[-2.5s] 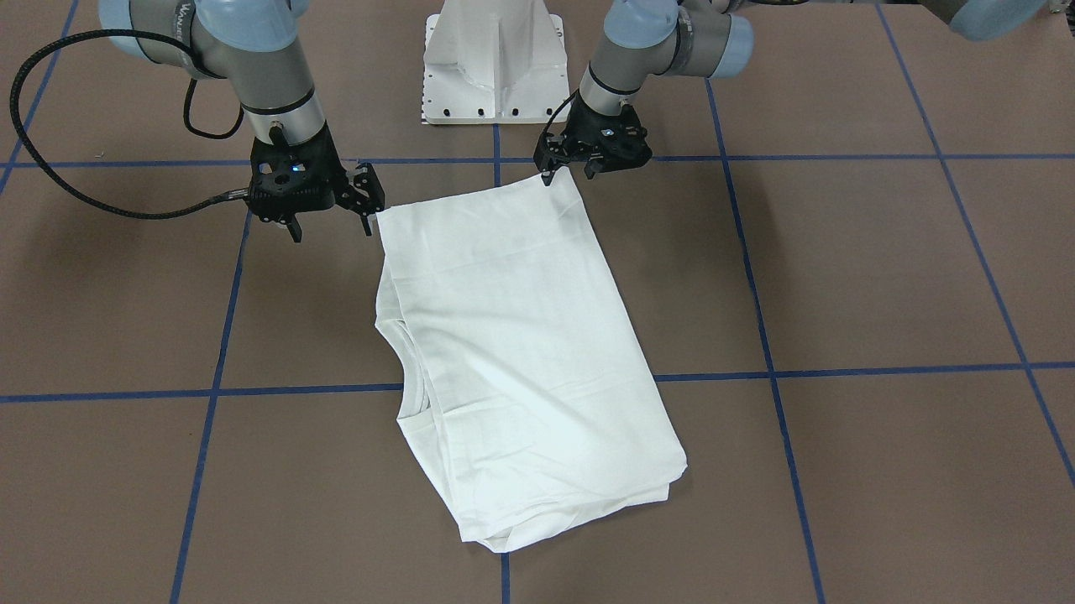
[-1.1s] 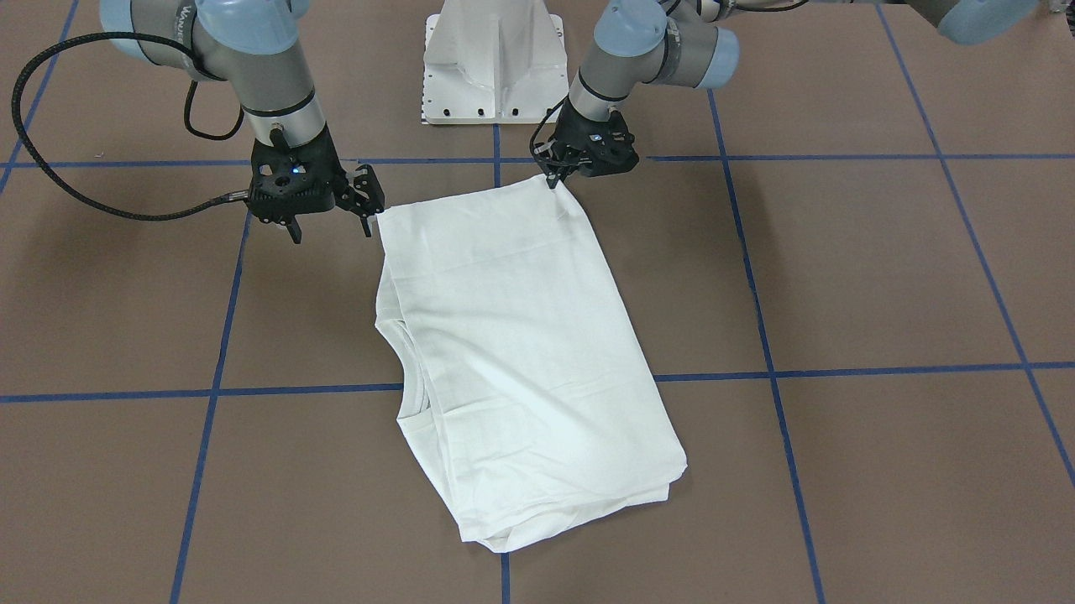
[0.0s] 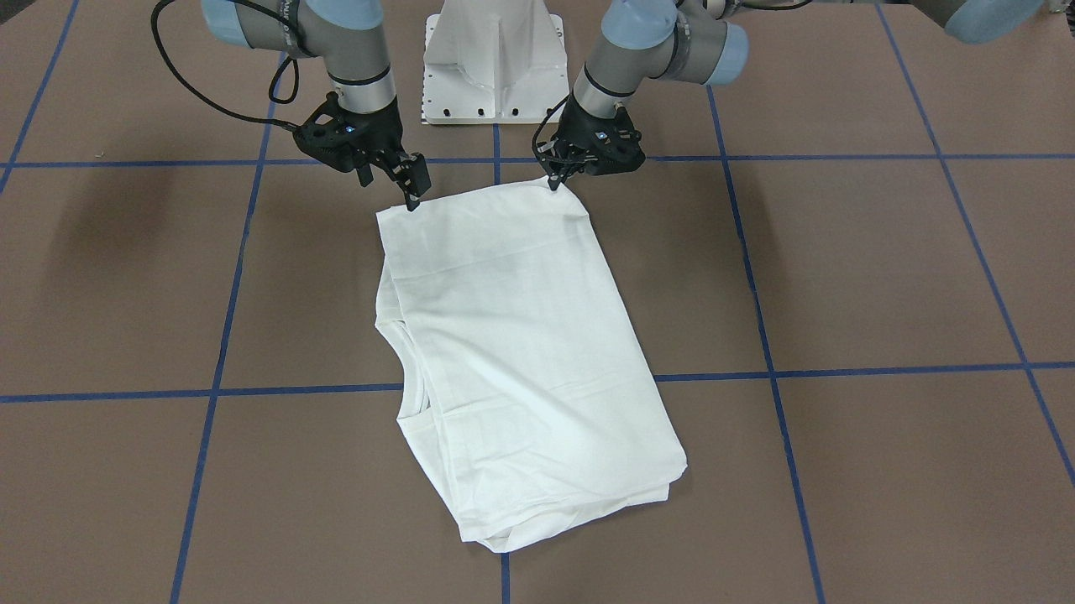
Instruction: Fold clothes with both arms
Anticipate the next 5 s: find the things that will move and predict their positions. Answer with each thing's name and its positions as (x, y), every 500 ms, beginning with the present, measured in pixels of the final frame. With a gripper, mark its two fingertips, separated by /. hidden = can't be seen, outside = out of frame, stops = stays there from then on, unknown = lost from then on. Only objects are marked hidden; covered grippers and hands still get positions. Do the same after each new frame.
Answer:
white T-shirt: (521, 366) (521, 366) (521, 366) (521, 366) (521, 366) (520, 364) (514, 328) (508, 291) (502, 255) (507, 286) (516, 313)
robot's left gripper: (554, 188)/(553, 188) (555, 188)/(554, 188) (554, 187)/(553, 187) (554, 185)/(553, 185) (554, 185)/(553, 185) (553, 184)/(552, 184) (553, 166)/(552, 166) (561, 113)/(560, 113) (577, 100)/(575, 100) (592, 160)/(591, 160) (617, 243)/(616, 243)
robot's right gripper: (413, 209)/(370, 187) (417, 215)/(387, 186) (425, 218)/(398, 190) (432, 224)/(409, 199) (433, 225)/(413, 202) (425, 217)/(423, 215) (423, 201)/(422, 200) (420, 132)/(419, 131) (418, 100)/(417, 100) (425, 150)/(424, 150) (443, 247)/(442, 247)

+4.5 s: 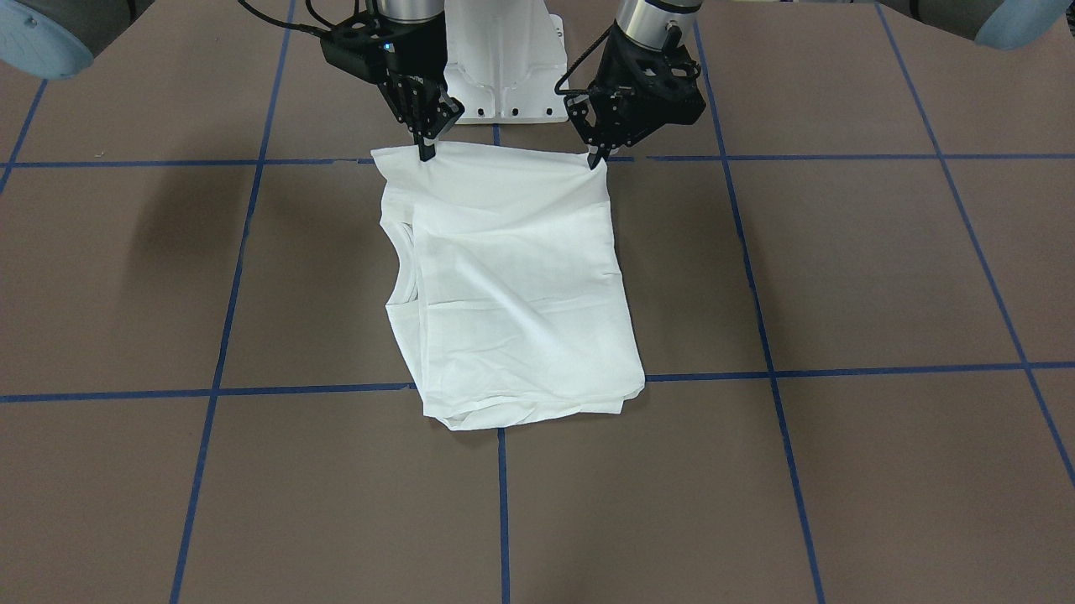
white T-shirt: (507, 289) (516, 316) (524, 337) (527, 348) stops
robot's left gripper: (594, 167)/(593, 167) (619, 252)/(618, 252) (629, 348)/(627, 348) (622, 398)/(621, 398) (621, 415)/(620, 415) (624, 417)/(622, 417) (644, 407)/(615, 405) (665, 385)/(600, 374) (716, 367)/(650, 346) (899, 364)/(821, 332) outside/(1017, 304)
robot's right gripper: (426, 158)/(425, 157) (445, 257)/(444, 256) (459, 338)/(458, 337) (470, 368)/(468, 367) (466, 375)/(465, 374) (458, 383)/(456, 382) (455, 398)/(417, 380) (425, 405)/(362, 384) (311, 395)/(240, 389) (109, 346)/(23, 357) outside

